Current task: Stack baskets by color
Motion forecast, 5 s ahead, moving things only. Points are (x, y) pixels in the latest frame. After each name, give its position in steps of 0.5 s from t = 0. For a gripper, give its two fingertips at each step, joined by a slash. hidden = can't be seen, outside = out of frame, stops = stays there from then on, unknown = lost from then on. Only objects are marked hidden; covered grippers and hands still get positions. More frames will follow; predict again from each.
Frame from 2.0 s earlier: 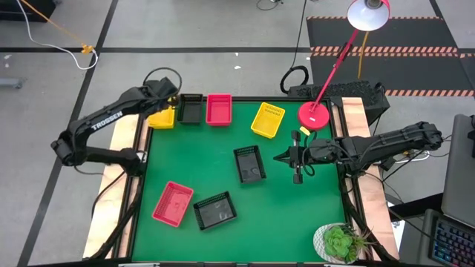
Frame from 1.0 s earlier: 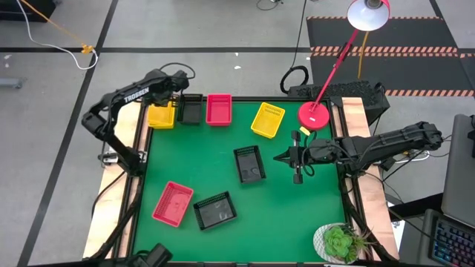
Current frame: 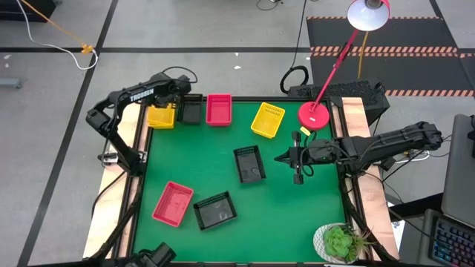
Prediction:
robot's left gripper: (148, 102)/(154, 103) (149, 104)/(154, 105) (152, 106)/(152, 106) (154, 106)/(155, 106) (178, 115)/(179, 115) (178, 131)/(178, 131) (173, 128)/(173, 128) (166, 126)/(166, 126) (160, 125)/(161, 125) (159, 130)/(159, 130) (197, 144)/(197, 145)

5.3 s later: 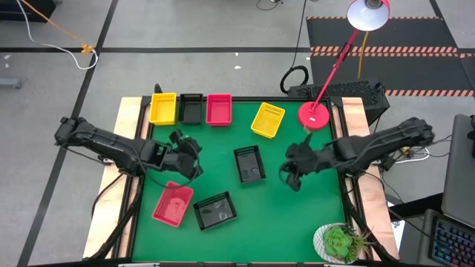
black plastic basket: (249, 164) (249, 164) (249, 164) (249, 164) (251, 164) (247, 165) (251, 136) (253, 130) (255, 125) (257, 122) (258, 120)
robot's left gripper: (202, 148)/(203, 149) (207, 154)/(208, 155) (207, 156)/(207, 157) (208, 155)/(209, 156) (209, 155)/(209, 156) (211, 153)/(212, 154) (219, 147)/(221, 151) (231, 146)/(236, 157) (243, 141)/(250, 151) (242, 132)/(250, 140) (247, 133)/(254, 140)
robot's right gripper: (281, 171)/(281, 171) (265, 182)/(266, 182) (265, 173)/(269, 169) (260, 172)/(265, 168) (261, 169)/(264, 168) (260, 162)/(260, 162) (266, 133)/(266, 133) (266, 127)/(266, 126) (270, 124)/(271, 124) (272, 122)/(273, 122) (274, 121)/(274, 121)

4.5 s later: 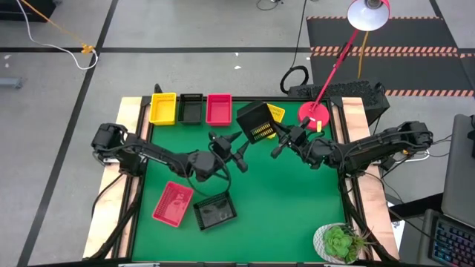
black plastic basket: (257, 122) (258, 120) (259, 118) (259, 116) (260, 116) (261, 122) (251, 106) (225, 92) (196, 79) (194, 81) (192, 87)
robot's left gripper: (242, 132)/(250, 140) (247, 133)/(254, 140) (249, 128)/(254, 132) (251, 123)/(255, 127) (252, 125)/(252, 125) (252, 124)/(253, 124) (244, 107)/(244, 107) (216, 95)/(216, 96) (185, 84)/(186, 84) (182, 84)/(182, 84) (181, 90)/(181, 91)
robot's right gripper: (272, 122)/(273, 122) (274, 121)/(274, 121) (275, 120)/(276, 119) (275, 119)/(276, 119) (274, 122)/(276, 120) (267, 130)/(276, 121) (269, 141)/(277, 129) (268, 153)/(274, 140) stops

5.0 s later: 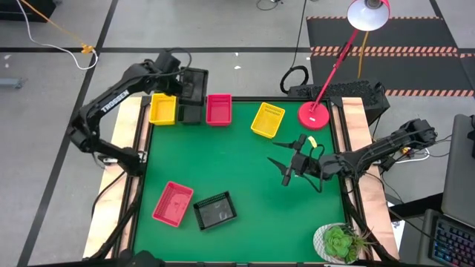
black plastic basket: (192, 87) (191, 94) (190, 101) (191, 103) (193, 103) (193, 104) stops
robot's left gripper: (181, 90)/(181, 91) (177, 100)/(178, 100) (177, 105)/(177, 105) (180, 106)/(180, 106) (181, 106)/(182, 106) (181, 105)/(183, 106) (179, 102)/(181, 102) (184, 102)/(188, 103) (179, 104)/(188, 106) (183, 103)/(185, 103) (184, 101)/(184, 101)

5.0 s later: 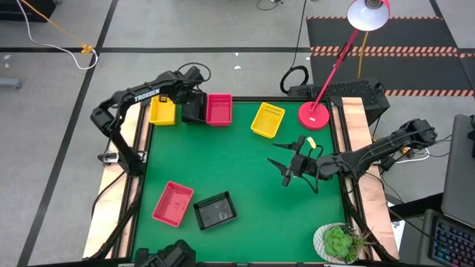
robot's left gripper: (184, 101)/(184, 101) (186, 98)/(186, 98) (183, 100)/(184, 100) (180, 104)/(187, 104) (193, 107)/(199, 110) (200, 119)/(203, 125) (196, 115)/(196, 126) (197, 119)/(197, 126) (194, 120)/(194, 122) (192, 121)/(192, 122) (190, 120)/(190, 121)

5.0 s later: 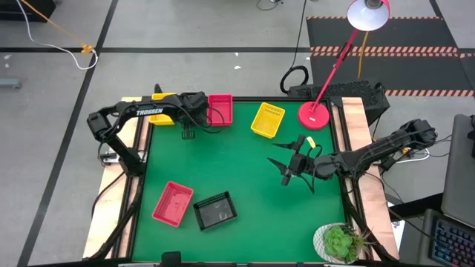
yellow plastic basket: (268, 120) (268, 120) (268, 120) (268, 120) (268, 120) (268, 120) (268, 120) (268, 120) (268, 120) (269, 120) (261, 127)
robot's left gripper: (190, 120)/(190, 121) (191, 120)/(191, 122) (191, 117)/(192, 124) (190, 112)/(196, 121) (204, 134)/(209, 144) (206, 140)/(210, 152) (206, 153)/(208, 165) (207, 153)/(209, 165) (207, 153)/(209, 165) (207, 153)/(209, 165) (207, 147)/(210, 158)
robot's right gripper: (268, 157)/(273, 143) (268, 157)/(273, 143) (268, 157)/(273, 143) (268, 155)/(273, 142) (268, 160)/(273, 148) (265, 156)/(270, 144) (261, 161)/(264, 149) (263, 143)/(266, 132) (265, 136)/(267, 130) (269, 136)/(269, 136) (265, 145)/(265, 145)

